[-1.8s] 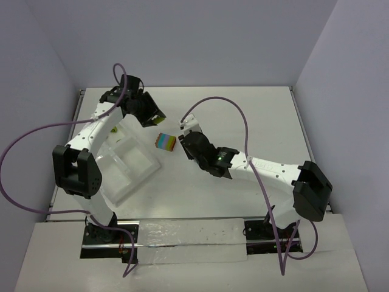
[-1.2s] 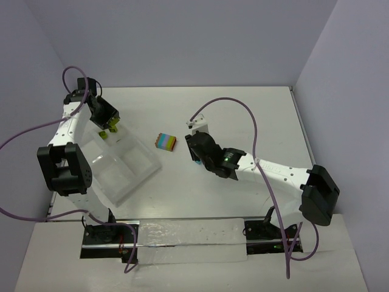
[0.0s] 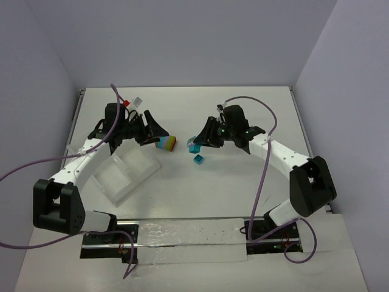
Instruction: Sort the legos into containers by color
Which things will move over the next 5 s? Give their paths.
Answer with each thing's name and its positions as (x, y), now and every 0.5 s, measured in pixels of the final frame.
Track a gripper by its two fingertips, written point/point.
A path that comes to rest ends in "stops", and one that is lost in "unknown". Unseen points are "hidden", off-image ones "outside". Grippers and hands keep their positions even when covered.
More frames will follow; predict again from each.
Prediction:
rounded teal lego with flower print: (193, 143) (180, 136) (177, 128) (176, 120) (176, 119) (176, 118) (175, 116) (174, 117) (173, 117) (178, 113) (192, 108)
small teal lego brick: (194, 149) (181, 144) (178, 135) (176, 128) (176, 127) (177, 127) (176, 125) (175, 126) (174, 126) (172, 127) (167, 132)
robot's left gripper: (160, 139)/(168, 133) (172, 145)/(176, 140) (170, 139)/(172, 132) (164, 137)/(165, 129) (161, 135)/(162, 127) (172, 134)/(171, 127) (175, 131)/(173, 125) (177, 130)/(175, 124) (177, 127)/(175, 124) (177, 129)/(176, 125) (170, 135)/(171, 132)
robot's right gripper: (194, 141)/(200, 143) (183, 134)/(186, 138) (181, 127)/(184, 131) (180, 117)/(182, 121) (181, 118)/(183, 122) (181, 118)/(183, 122) (179, 116)/(182, 119) (177, 117)/(180, 121) (177, 117)/(179, 120) (178, 112)/(180, 117) (193, 107)/(195, 112)

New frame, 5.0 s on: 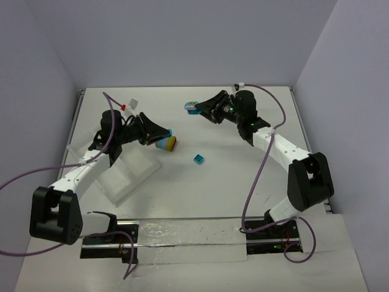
rounded teal lego with flower print: (193, 108) (204, 117) (174, 121) (148, 145) (134, 155) (137, 157) (140, 159) stops
small teal lego brick: (167, 133) (133, 141) (135, 159) (139, 158) (139, 158) (137, 154) stops
small teal lego brick: (198, 159) (198, 159) (198, 159) (198, 159) (198, 159) (198, 159) (198, 160) (199, 161) hidden hidden (134, 167)
robot's left gripper: (167, 135)/(169, 131) (131, 142)/(136, 138) (124, 158)/(137, 146) (97, 133)/(113, 118) (90, 134)/(107, 119) (92, 135)/(108, 119) (98, 134)/(114, 119) (102, 132)/(118, 118) (102, 131)/(118, 118) (100, 132)/(117, 118) (93, 132)/(110, 116)
robot's right gripper: (195, 106)/(198, 111) (205, 115)/(210, 118) (171, 119)/(178, 120) (148, 145)/(154, 143) (128, 151)/(140, 146) (164, 141)/(178, 138) (194, 160)/(212, 154) (196, 163)/(206, 158) (188, 162)/(194, 158) (149, 154)/(155, 149) (127, 158)/(141, 146)

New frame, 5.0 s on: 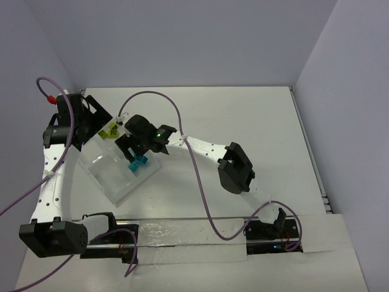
orange and teal lego stack: hidden (160, 141) (160, 141) (160, 141) (160, 140) (159, 138) (159, 138) (163, 135) (173, 126) (180, 133) (180, 134)
purple, lime and orange lego stack: hidden (170, 143) (170, 143) (170, 143) (169, 142) (168, 140) (168, 141) (171, 139) (179, 133) (187, 140) (186, 141)
robot's left gripper: (93, 132)/(110, 116) (93, 129)/(110, 114) (99, 134)/(116, 120) (99, 134)/(116, 120) (96, 132)/(114, 119) (96, 132)/(113, 118) (96, 132)/(113, 118) (100, 130)/(116, 117) (129, 134)/(144, 123) (163, 131)/(174, 121) (174, 132)/(182, 125)
robot's right gripper: (127, 158)/(141, 146) (163, 141)/(180, 135) (168, 143)/(181, 132) (174, 157)/(180, 142) (166, 146)/(172, 130) (165, 146)/(171, 131) (164, 149)/(171, 134) (164, 147)/(171, 137) (177, 139)/(187, 128) (183, 148)/(192, 136) (184, 149)/(193, 137)

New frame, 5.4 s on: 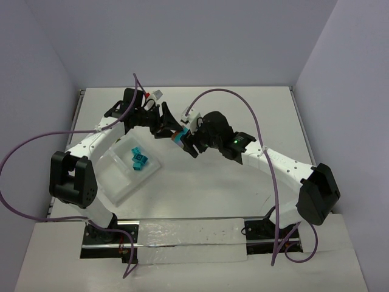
orange and teal lego stack: (179, 134) (179, 133) (179, 133) (177, 130) (173, 125) (174, 120) (174, 117) (173, 118) (171, 119) (165, 118) (158, 120)
purple, lime and orange lego stack: (186, 142) (186, 140) (186, 140) (185, 137) (182, 131) (185, 125) (185, 123) (185, 125) (184, 127) (189, 130) (212, 139)
robot's left gripper: (176, 135)/(183, 129) (178, 134)/(182, 131) (178, 134)/(182, 131) (176, 133)/(180, 130) (172, 127)/(175, 123) (174, 121)/(176, 117) (174, 119)/(176, 115) (174, 119)/(175, 115) (173, 119)/(175, 116) (162, 118)/(163, 114) (155, 121)/(158, 117)
robot's right gripper: (184, 148)/(193, 136) (183, 147)/(192, 135) (183, 147)/(193, 135) (187, 140)/(201, 125) (205, 126)/(218, 131) (197, 120)/(199, 126) (188, 114)/(189, 120) (180, 115)/(181, 119) (180, 116)/(181, 119) (190, 123)/(191, 127) (213, 138)/(220, 139)

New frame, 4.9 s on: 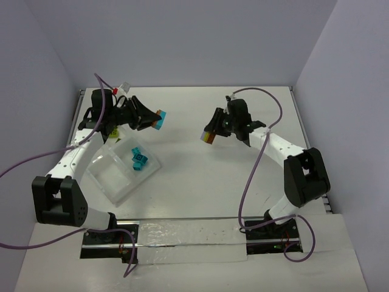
orange and teal lego stack: (159, 120) (156, 122) (164, 121) (170, 116) (171, 116) (171, 116) (171, 116) (172, 118) stops
purple, lime and orange lego stack: (209, 135) (223, 153) stops
robot's left gripper: (158, 121)/(160, 117) (154, 123)/(158, 119) (163, 124)/(166, 120) (170, 117)/(172, 114) (171, 116)/(172, 113) (171, 116)/(172, 113) (171, 116)/(173, 114) (170, 124)/(172, 120) (164, 120)/(166, 116) (165, 121)/(166, 117) (170, 122)/(170, 120)
robot's right gripper: (206, 129)/(212, 131) (213, 148)/(229, 149) (195, 115)/(208, 114) (180, 109)/(184, 111) (175, 112)/(178, 115) (174, 111)/(176, 113) (174, 111)/(175, 112) (175, 113)/(176, 114) stops

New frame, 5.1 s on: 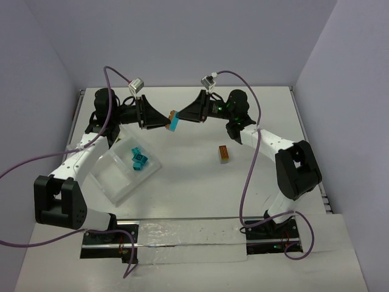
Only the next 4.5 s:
orange and teal lego stack: (173, 120) (171, 120) (171, 120) (172, 121) (173, 122) (171, 124) (170, 126) stops
robot's left gripper: (170, 122)/(170, 120) (169, 121)/(169, 119) (164, 118)/(165, 116) (160, 114)/(160, 114) (163, 120)/(165, 116) (170, 126)/(171, 124) (172, 127)/(173, 126) (169, 127)/(172, 125) stops
robot's right gripper: (176, 115)/(176, 116) (176, 114)/(177, 116) (176, 116)/(176, 118) (178, 117)/(179, 119) (178, 117)/(179, 118) (177, 119)/(178, 120) (174, 121)/(174, 122) stops

